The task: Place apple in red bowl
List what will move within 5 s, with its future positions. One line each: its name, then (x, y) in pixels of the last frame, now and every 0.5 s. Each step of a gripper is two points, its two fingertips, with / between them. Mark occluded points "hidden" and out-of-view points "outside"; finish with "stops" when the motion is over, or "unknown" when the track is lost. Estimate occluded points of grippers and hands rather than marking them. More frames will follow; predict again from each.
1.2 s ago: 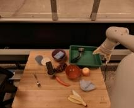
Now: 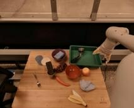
robot's right gripper: (95, 54)/(109, 61) (95, 54)/(109, 61) (95, 54)/(108, 61) (89, 62)/(103, 67) (85, 66)/(99, 70) (85, 66)/(99, 71) (85, 67)/(98, 73) (83, 67)/(95, 73) (81, 68)/(93, 74) (81, 69)/(91, 75) (85, 71)/(88, 73)

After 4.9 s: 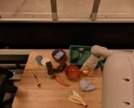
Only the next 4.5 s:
apple: (86, 71) (88, 67) (87, 61) (76, 60) (71, 65) (71, 69) (72, 71) (73, 70) (74, 70) (74, 71)
robot's right gripper: (84, 71)/(89, 73) (88, 68)/(90, 69) (88, 62)/(90, 62) (76, 60)/(77, 61) (71, 66)/(72, 66) (71, 70)/(73, 70) (69, 70)/(77, 72) (68, 68)/(80, 72) stops

